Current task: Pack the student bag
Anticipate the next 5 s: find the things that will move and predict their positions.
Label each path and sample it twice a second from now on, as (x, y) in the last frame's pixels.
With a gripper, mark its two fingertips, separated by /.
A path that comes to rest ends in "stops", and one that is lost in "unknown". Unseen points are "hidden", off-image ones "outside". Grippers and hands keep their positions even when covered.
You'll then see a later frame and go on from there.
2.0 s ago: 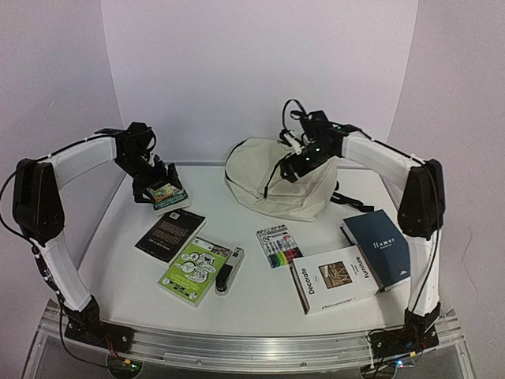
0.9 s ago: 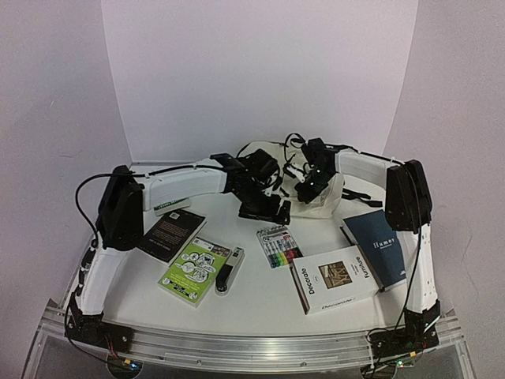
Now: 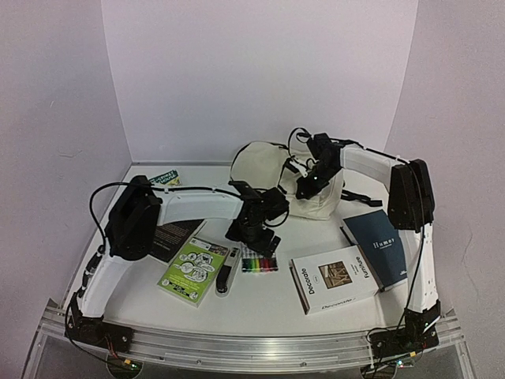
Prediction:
cream backpack: (287, 179) (282, 193) (280, 201) (280, 203) (278, 203) (275, 201) (273, 199) (267, 197) (258, 207) (255, 210) (254, 210)
pack of colored markers: (259, 252) (225, 251) (212, 250) stops
black and grey stapler: (227, 272) (201, 271) (191, 271) stops
lime green book: (193, 270) (171, 279) (163, 282) stops
black book: (170, 235) (160, 234) (156, 233) stops
robot's left gripper: (238, 241)/(266, 255) (186, 244)/(216, 253) (192, 212)/(221, 211) (206, 191)/(230, 185) (214, 210)/(214, 209) (203, 187)/(226, 180) (211, 182)/(227, 177) (217, 191)/(217, 190) (230, 214)/(238, 213) (183, 183)/(201, 173) (198, 199)/(208, 194)
robot's right gripper: (298, 197)/(298, 197) (278, 212)/(278, 212) (293, 228)/(293, 227) (308, 198)/(324, 182) (312, 207)/(326, 196) (303, 186)/(322, 174) (318, 210)/(337, 202) (309, 207)/(323, 202) (294, 185)/(310, 178) (300, 178)/(320, 170) (287, 225)/(305, 215)

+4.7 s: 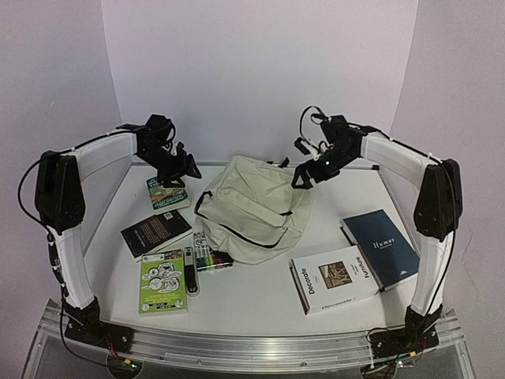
cream backpack: (254, 210) (253, 210) (242, 202) (267, 212) (264, 211) (264, 211) (264, 211) (264, 211) (264, 211) (264, 210) (254, 202)
robot's left gripper: (185, 186)/(201, 177) (205, 200)/(207, 198) (212, 195)/(213, 195) (243, 225)/(257, 220) (212, 195)/(229, 184) (212, 201)/(230, 189) (211, 201)/(229, 190) (210, 201)/(228, 190) (211, 206)/(230, 195) (226, 206)/(226, 206) (212, 199)/(212, 199)
robot's right gripper: (293, 187)/(313, 178) (287, 230)/(305, 221) (274, 196)/(287, 191) (271, 186)/(285, 180) (266, 156)/(280, 150) (258, 208)/(269, 205) (255, 220)/(263, 218) (252, 221)/(256, 221) (252, 220)/(252, 220) (255, 220)/(255, 220) (283, 218)/(283, 218)

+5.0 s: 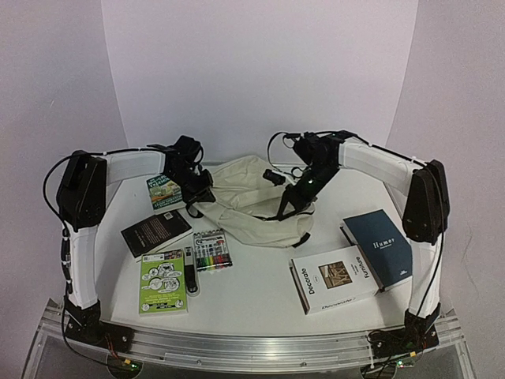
cream backpack: (254, 202) (253, 201) (252, 200) (252, 199) (251, 199) (256, 198) (266, 203) (270, 205) (268, 204) (264, 204) (261, 205)
robot's left gripper: (213, 200)/(213, 200) (207, 193)/(225, 181) (227, 208)/(249, 196) (240, 221)/(248, 217) (236, 218)/(236, 218) (238, 197)/(238, 197) (213, 205)/(233, 196) (242, 222)/(259, 217) (232, 226)/(232, 226) (209, 215)/(220, 212) (256, 203)/(277, 209)
robot's right gripper: (280, 218)/(280, 218) (287, 209)/(287, 209) (283, 209)/(283, 209) (284, 211)/(284, 211) (310, 208)/(310, 208) (311, 206)/(311, 206) (297, 214)/(297, 214) (296, 215)/(296, 215) (322, 220)/(322, 220) (324, 224)/(324, 224) (312, 219)/(312, 219)

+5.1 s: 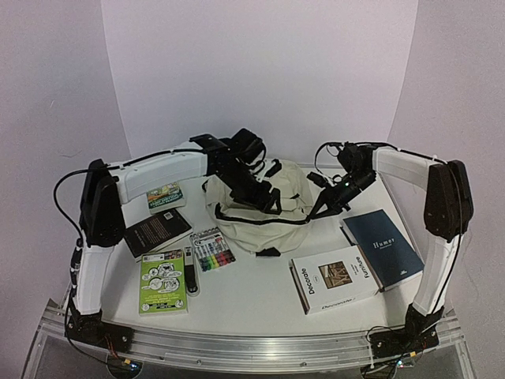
cream backpack: (260, 205) (263, 205) (262, 207) (262, 207) (262, 207) (261, 209) (264, 205) (274, 202) stops
robot's left gripper: (258, 206)/(279, 213) (248, 228)/(249, 229) (224, 209)/(239, 218) (257, 208)/(272, 225) (271, 231)/(272, 232) (256, 234)/(257, 235) (257, 220)/(258, 221) (245, 209)/(258, 225) (241, 210)/(264, 219) (221, 220)/(245, 219) (210, 219)/(235, 214)
robot's right gripper: (311, 217)/(311, 217) (323, 212)/(323, 212) (307, 221)/(307, 221) (298, 215)/(298, 215) (301, 212)/(301, 212) (311, 215)/(311, 215) (320, 195)/(320, 195) (339, 192)/(351, 194) (357, 193)/(376, 186) (310, 195)/(324, 184) (262, 216)/(271, 206)

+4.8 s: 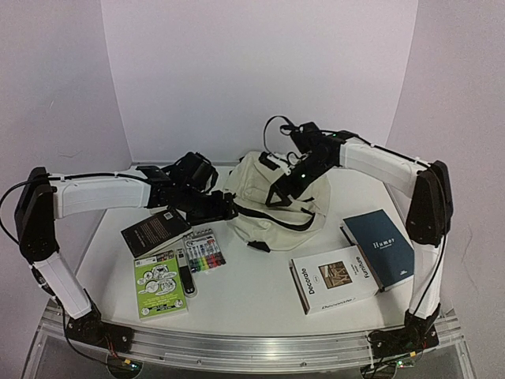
cream backpack: (278, 201) (277, 201) (275, 204) (269, 209) (279, 219) stops
robot's left gripper: (212, 218)/(236, 214) (210, 222)/(235, 216) (228, 213)/(253, 209) (224, 228)/(242, 226) (219, 241)/(235, 239) (226, 203)/(249, 206) (229, 188)/(246, 197) (241, 181)/(247, 184) (244, 185)/(244, 185) stops
robot's right gripper: (269, 204)/(282, 191) (265, 205)/(266, 205) (262, 188)/(262, 188) (285, 158)/(285, 158) (311, 204)/(311, 204) (301, 180)/(301, 180) (298, 181)/(298, 181) (300, 184)/(300, 184) (301, 178)/(301, 178) (298, 183)/(314, 179) (306, 203)/(326, 200)

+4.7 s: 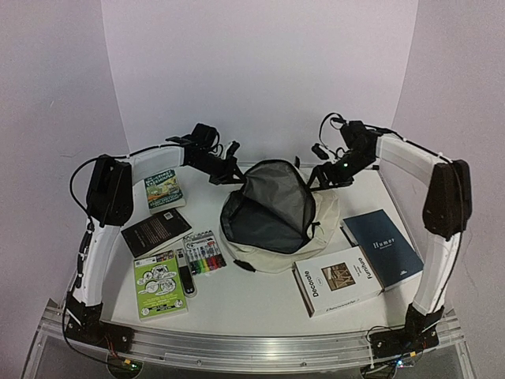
cream backpack: (279, 218) (277, 217) (275, 217) (273, 219) (266, 214) (260, 209) stops
white Decorate Furniture book: (338, 281) (338, 281) (338, 281) (338, 281) (338, 281) (338, 281) (338, 281) (338, 281) (308, 283) (279, 284) (275, 284)
dark blue Humor book: (383, 249) (383, 249) (383, 249) (383, 249) (383, 249) (383, 249) (383, 249) (383, 249) (358, 236) (350, 234) (350, 235)
robot's left gripper: (244, 181)/(245, 181) (243, 183)/(243, 183) (241, 184)/(241, 184) (232, 188)/(232, 188) (218, 191)/(222, 188) (201, 182)/(220, 171) (218, 181)/(243, 175) (269, 231)/(293, 235) (253, 231)/(279, 232) (250, 223)/(276, 223) (285, 217)/(311, 217)
robot's right gripper: (306, 190)/(324, 187) (298, 216)/(318, 211) (302, 216)/(309, 214) (315, 216)/(315, 216) (315, 225)/(322, 225) (318, 201)/(339, 199) (366, 229)/(389, 218) (396, 289)/(406, 264) (365, 286)/(371, 262) (332, 249)/(345, 232) (366, 235)/(385, 235)

